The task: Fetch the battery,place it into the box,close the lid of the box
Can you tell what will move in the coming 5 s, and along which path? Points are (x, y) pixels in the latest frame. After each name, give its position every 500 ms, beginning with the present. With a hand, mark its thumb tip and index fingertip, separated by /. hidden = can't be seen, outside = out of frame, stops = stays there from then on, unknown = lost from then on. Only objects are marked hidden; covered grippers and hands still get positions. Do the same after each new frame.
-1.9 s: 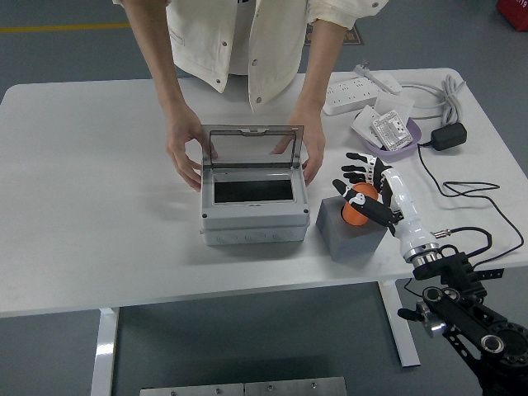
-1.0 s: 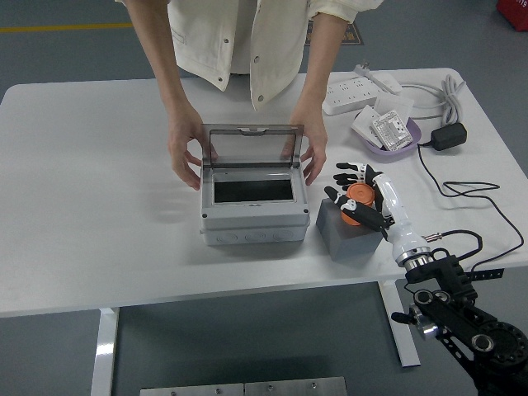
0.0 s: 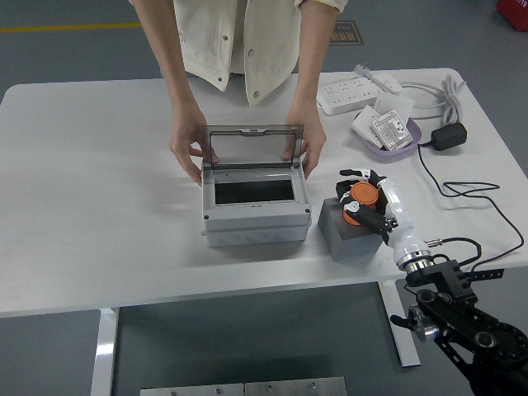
orange cylindrical battery: (360, 204) (361, 203) (359, 202) (357, 181) (341, 172) (307, 169) (278, 166) (265, 169) (256, 183) (251, 188) (251, 188)
white and black robot hand: (339, 190)/(340, 172) (346, 196)/(341, 181) (342, 193)/(337, 180) (336, 172)/(332, 159) (315, 164)/(310, 151) (279, 171)/(271, 157) (250, 175)/(241, 162) (237, 180)/(229, 166) (227, 194)/(220, 178) (222, 192)/(213, 174) (216, 173)/(214, 144)

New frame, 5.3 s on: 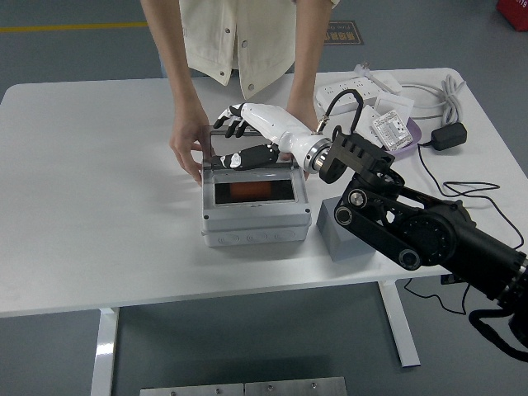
transparent hinged lid: (252, 147) (252, 146) (252, 147) (252, 150) (252, 154) (252, 161) (252, 168) (253, 174) (254, 182) (254, 188) (254, 188)
white and black robot hand: (212, 161)/(214, 126) (219, 144)/(223, 114) (220, 145)/(225, 116) (219, 150)/(223, 120) (217, 158)/(221, 126) (221, 172)/(223, 139) (223, 184)/(224, 151) (227, 194)/(228, 162) (234, 195)/(231, 166) (243, 184)/(240, 156) (262, 151)/(267, 122)

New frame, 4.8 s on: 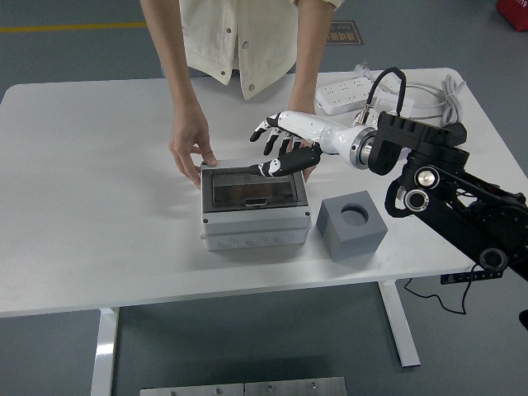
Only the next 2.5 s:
transparent hinged lid: (254, 188) (254, 188) (254, 188) (242, 128) (220, 30) (214, 18)
grey box top cover: (255, 197) (255, 197) (255, 197) (242, 139) (218, 45) (210, 35)
white and black robot hand: (246, 170)/(252, 139) (286, 123)/(291, 96) (348, 119)/(346, 87) (385, 143)/(379, 110) (386, 150)/(380, 122) (383, 148)/(380, 119)
human hand on the left: (214, 164)/(202, 153) (214, 164)/(203, 154) (213, 168)/(195, 183) (198, 115)/(183, 148) (163, 20)/(167, 43) (154, 7)/(177, 15)
human hand on the right: (284, 161)/(299, 155) (284, 161)/(296, 154) (283, 161)/(306, 175) (269, 107)/(301, 140) (246, 18)/(264, 47) (221, 4)/(226, 21)

